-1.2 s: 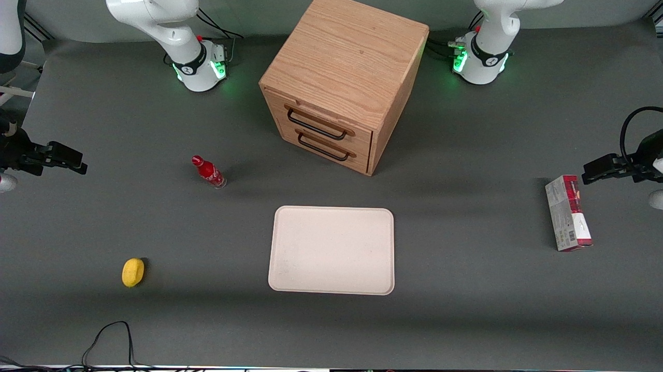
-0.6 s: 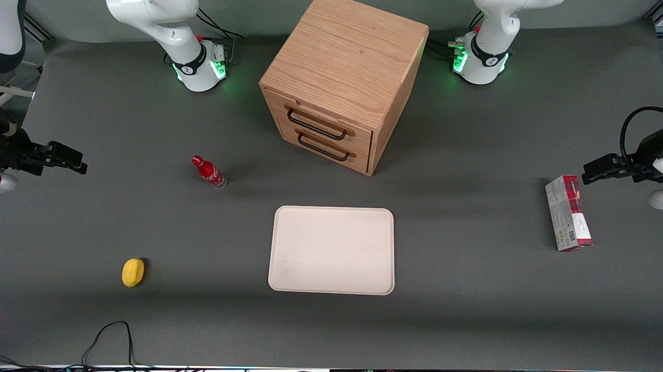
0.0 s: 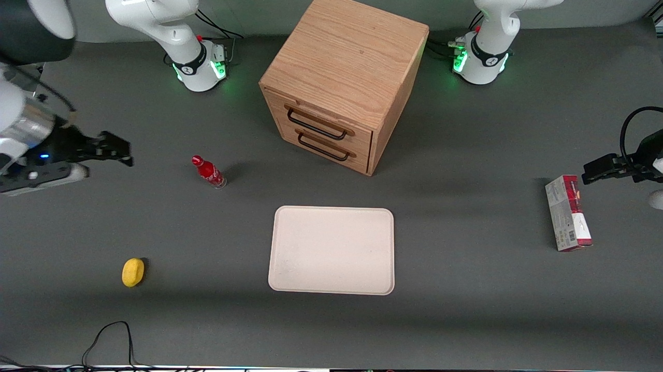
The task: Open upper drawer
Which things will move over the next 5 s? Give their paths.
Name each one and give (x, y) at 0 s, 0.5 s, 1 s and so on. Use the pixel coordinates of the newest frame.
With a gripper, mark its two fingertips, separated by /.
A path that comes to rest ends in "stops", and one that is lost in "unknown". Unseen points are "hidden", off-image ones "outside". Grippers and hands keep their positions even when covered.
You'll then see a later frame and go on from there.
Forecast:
wooden upper drawer with black handle: (340, 83) (340, 83) (340, 83) (340, 83) (340, 83) (340, 83) (340, 83) (340, 83) (339, 83) (335, 91) (324, 111)
gripper: (89, 173)/(129, 164) (185, 169)/(222, 148) (260, 149)/(287, 122) (286, 141)/(307, 112) (292, 137)/(311, 106) (295, 145)/(313, 115) (298, 150)/(315, 122) (299, 154)/(315, 127) (299, 157)/(315, 130) (292, 167)/(309, 140) (280, 187)/(299, 161)

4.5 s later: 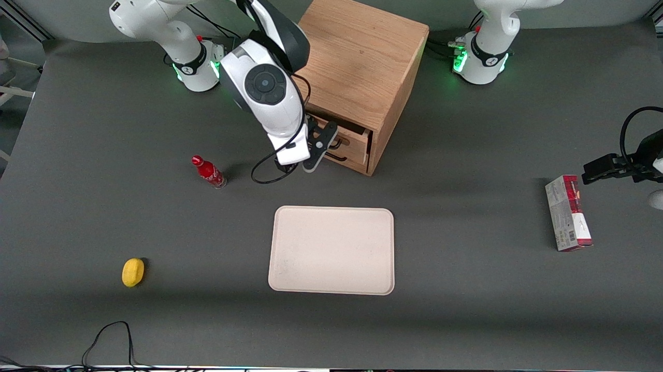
wooden upper drawer with black handle: (336, 90) (325, 110) (314, 129) (307, 142) (302, 151) (297, 160) stops
gripper: (293, 166)/(310, 139) (281, 186)/(300, 159) (270, 209)/(290, 182) (253, 226)/(275, 200) (243, 238)/(266, 212) (232, 242)/(258, 215) (200, 229)/(235, 205) (129, 211)/(172, 199) (58, 194)/(98, 190) (43, 173)/(82, 170) (46, 174)/(86, 172)

